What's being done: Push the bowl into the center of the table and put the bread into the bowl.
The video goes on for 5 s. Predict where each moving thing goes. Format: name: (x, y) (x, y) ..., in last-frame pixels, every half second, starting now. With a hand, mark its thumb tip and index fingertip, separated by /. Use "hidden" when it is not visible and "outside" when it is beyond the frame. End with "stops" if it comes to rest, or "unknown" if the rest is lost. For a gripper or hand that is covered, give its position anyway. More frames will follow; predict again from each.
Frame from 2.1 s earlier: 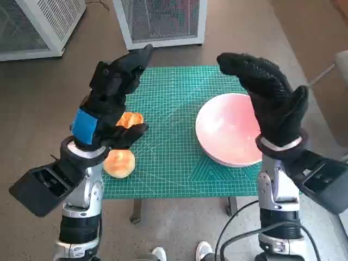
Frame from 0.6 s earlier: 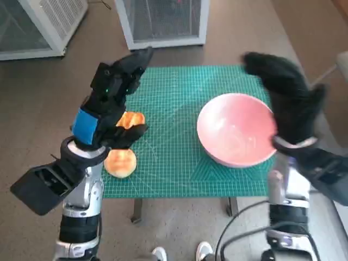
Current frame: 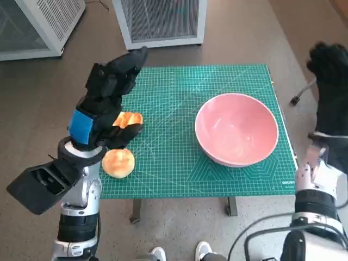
pink bowl: (237, 130) (237, 130) (234, 130) (232, 130) (219, 132) (203, 133) (192, 134) (189, 135) stops
hand on the left: (141, 126)/(145, 48) (141, 126)/(144, 48) (138, 127)/(140, 50) (135, 128)/(136, 52) (129, 131)/(128, 55) (122, 135)/(120, 59) (117, 137)/(113, 61) (118, 137)/(112, 62) (118, 136)/(112, 62) (117, 130)/(113, 60) (116, 125)/(115, 60)
hand on the right: (347, 73)/(324, 45) (347, 97)/(316, 82) (326, 102)/(298, 92) (304, 108)/(279, 102) (285, 102)/(261, 99) (268, 95)/(244, 92) (255, 88)/(231, 87) (255, 81)/(230, 79) (275, 69)/(239, 60) (309, 82)/(243, 59) (335, 94)/(246, 59)

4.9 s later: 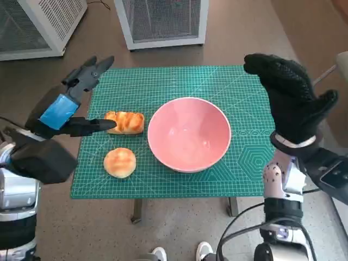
oblong bread loaf: (123, 123) (123, 123) (123, 123) (123, 123) hidden hidden (122, 122) (119, 105) (138, 82) (171, 101) (185, 120)
hand on the left: (115, 125)/(113, 58) (118, 127)/(123, 70) (121, 129)/(132, 83) (123, 132)/(135, 94) (123, 134)/(133, 104) (123, 135)/(133, 111) (122, 132)/(132, 111) (117, 115)/(128, 93) (128, 95)/(147, 67) (159, 112)/(182, 86) (171, 129)/(197, 107)
hand on the right: (336, 94)/(246, 59) (335, 94)/(245, 60) (334, 95)/(244, 61) (330, 95)/(241, 64) (333, 97)/(243, 64) (333, 100)/(244, 66) (332, 102)/(243, 68) (332, 102)/(243, 69) (331, 102)/(242, 69) (330, 103)/(240, 70) (328, 105)/(239, 73)

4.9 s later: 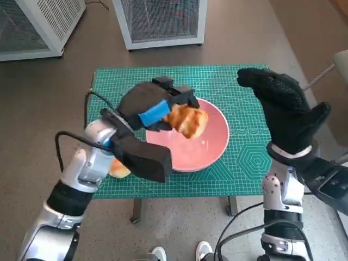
oblong bread loaf: (184, 119) (186, 125) (189, 131) (192, 137) (188, 140) (194, 137) stops
hand on the left: (171, 127)/(197, 106) (172, 135)/(198, 111) (161, 142)/(188, 102) (150, 148)/(178, 93) (124, 155)/(143, 95) (110, 165)/(126, 106) (113, 174)/(129, 123) (115, 176)/(132, 134) (116, 175)/(135, 139) (117, 174)/(134, 148) (117, 165)/(130, 146)
hand on the right: (328, 105)/(239, 72) (328, 108)/(239, 74) (327, 108)/(238, 75) (326, 109)/(237, 76) (324, 109)/(235, 77) (321, 107)/(232, 77) stops

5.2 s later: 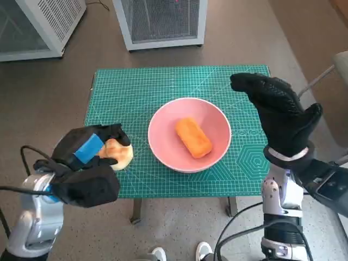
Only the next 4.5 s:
round bread bun: (115, 154) (117, 134) (146, 117) (178, 119) (183, 130) (178, 146) (174, 149) stops
hand on the left: (117, 162)/(128, 144) (118, 144)/(130, 126) (144, 129)/(159, 113) (176, 129)/(194, 114) (181, 140)/(203, 120) (183, 141)/(208, 102) (182, 135)/(202, 81) (174, 123)/(183, 57) (160, 107)/(155, 26) (152, 107)/(147, 28)
hand on the right: (320, 105)/(231, 78) (320, 106)/(232, 78) (319, 106)/(231, 78) (320, 106)/(232, 79) (321, 109)/(233, 80) (326, 108)/(237, 77) (328, 105)/(239, 72) (324, 96)/(236, 63) (317, 84)/(229, 52) (309, 80)/(223, 49)

